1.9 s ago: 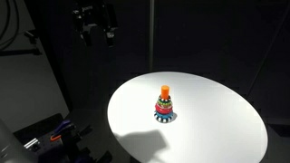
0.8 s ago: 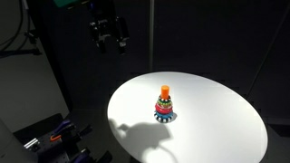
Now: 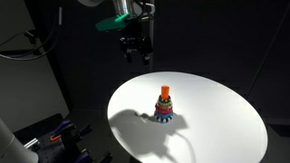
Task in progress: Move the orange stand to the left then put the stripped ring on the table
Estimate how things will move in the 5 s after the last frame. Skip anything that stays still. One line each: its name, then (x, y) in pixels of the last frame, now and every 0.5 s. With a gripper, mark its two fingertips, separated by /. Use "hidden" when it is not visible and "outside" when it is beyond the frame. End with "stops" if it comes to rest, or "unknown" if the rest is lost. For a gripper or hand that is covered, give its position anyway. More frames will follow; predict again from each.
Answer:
orange stand with colorful stacked rings: (164, 106) (164, 106) (164, 106) (164, 106) (164, 106) (164, 106) (164, 106) (164, 106) (161, 101) (153, 101) (146, 102)
small black and white striped ring: (164, 98) (164, 98) (164, 98) (164, 98) (164, 98) (164, 98) (164, 98) (164, 97) (160, 93) (152, 93) (146, 94)
gripper: (146, 66)/(131, 64) (160, 75)/(147, 71) (164, 78)/(152, 74) (164, 78)/(152, 75) (167, 83)/(155, 79) (171, 89)/(158, 85) (169, 93)/(162, 90) (169, 92)/(163, 90) (165, 88)/(159, 85) (156, 88)/(151, 86) (149, 88)/(143, 85)

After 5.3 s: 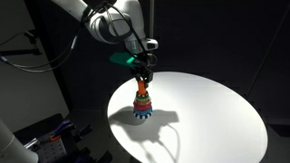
orange stand with colorful stacked rings: (142, 102) (141, 106) (140, 107) (140, 108) (139, 109) (139, 109) (139, 109) (139, 109) (139, 109) (140, 110) (141, 110)
small black and white striped ring: (142, 94) (140, 98) (140, 99) (139, 100) stops
gripper: (146, 88)/(140, 86) (144, 92)/(138, 90) (145, 94)/(137, 90) (148, 92)/(136, 87) (147, 95)/(135, 90) (145, 99)/(134, 93) (145, 101)/(134, 95) (146, 103)/(135, 96) (146, 104)/(134, 98) (144, 105)/(136, 100) (144, 105)/(136, 100)

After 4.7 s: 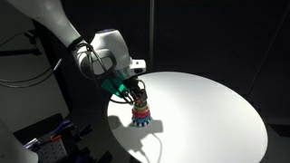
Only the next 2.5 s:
small black and white striped ring: (140, 103) (141, 101) (144, 92) (150, 85) (164, 110) (177, 119)
gripper: (144, 105)/(136, 100) (145, 103)/(137, 99) (148, 95)/(141, 91) (153, 87)/(145, 83) (159, 94)/(151, 89) (160, 103)/(152, 98)

